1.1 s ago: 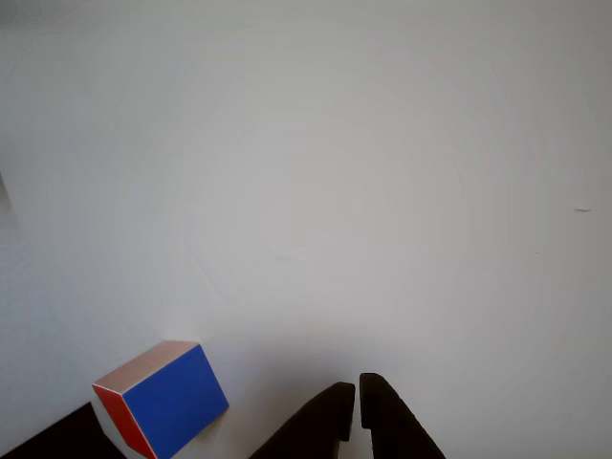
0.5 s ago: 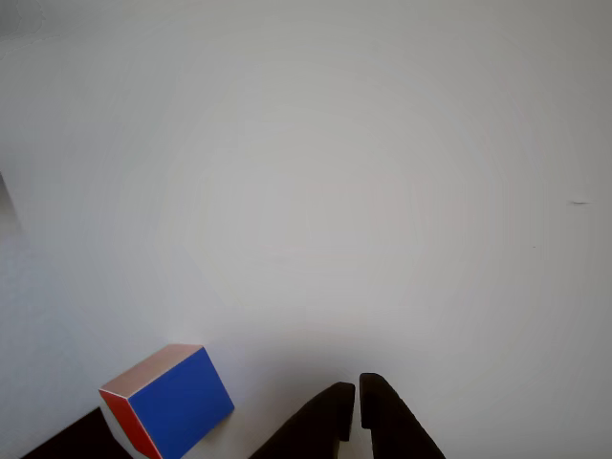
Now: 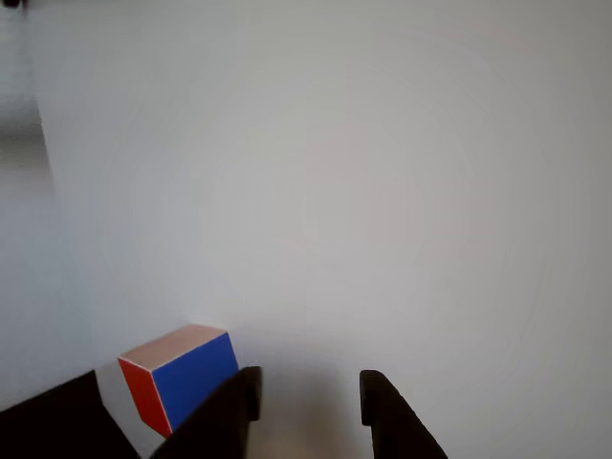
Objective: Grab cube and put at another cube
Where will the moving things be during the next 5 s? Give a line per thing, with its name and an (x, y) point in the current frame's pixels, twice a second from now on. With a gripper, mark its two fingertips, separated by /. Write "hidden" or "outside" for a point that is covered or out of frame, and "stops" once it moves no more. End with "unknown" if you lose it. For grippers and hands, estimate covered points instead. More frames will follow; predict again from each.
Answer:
green-topped wooden cube: hidden (280, 345) (217, 289) (223, 316) (260, 356) (259, 358) stops
black gripper: (255, 368)/(367, 372) (138, 379)/(368, 371) (110, 381)/(369, 368) (88, 385)/(370, 367) (99, 382)/(371, 366) (137, 375)/(372, 366) (154, 375)/(371, 366) stops

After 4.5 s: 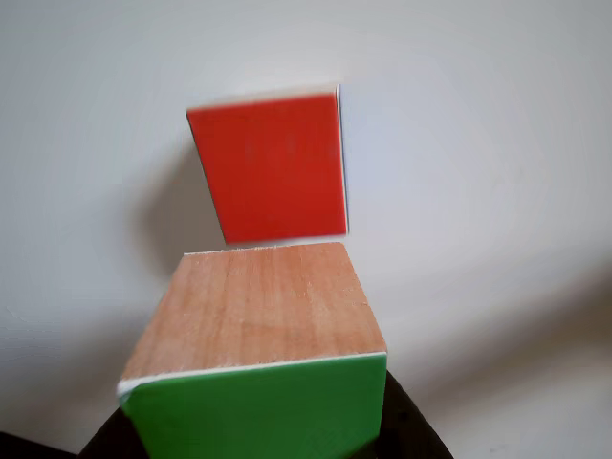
green-topped wooden cube: (258, 360) (258, 360) (258, 360) (258, 360) (258, 360) (257, 360) (254, 318) (248, 246) (242, 175) (263, 278) (275, 340)
black gripper: (156, 374)/(373, 364) (155, 374)/(373, 364) (154, 374)/(373, 364) (153, 374)/(373, 364) (153, 374)/(372, 364) (153, 374)/(371, 364) (138, 377)/(371, 365) (112, 382)/(370, 366) (86, 386)/(369, 367) (138, 378)/(368, 370) (169, 373)/(367, 372)

